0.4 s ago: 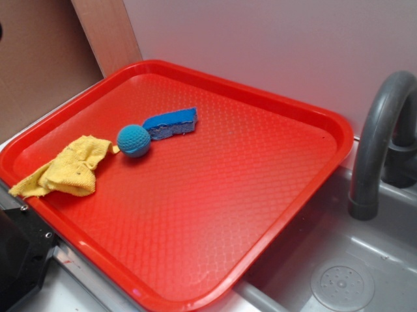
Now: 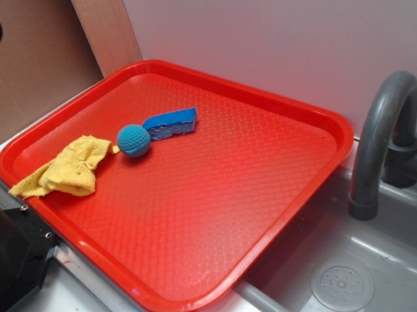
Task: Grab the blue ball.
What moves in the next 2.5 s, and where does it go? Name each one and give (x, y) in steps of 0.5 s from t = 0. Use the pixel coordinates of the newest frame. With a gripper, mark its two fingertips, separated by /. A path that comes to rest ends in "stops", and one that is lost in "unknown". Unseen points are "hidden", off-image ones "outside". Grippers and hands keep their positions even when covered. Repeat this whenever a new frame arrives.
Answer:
black robot gripper: outside outside (65, 83)/(101, 95) (106, 117)/(137, 135) (112, 129)/(140, 153) (117, 139)/(143, 168)

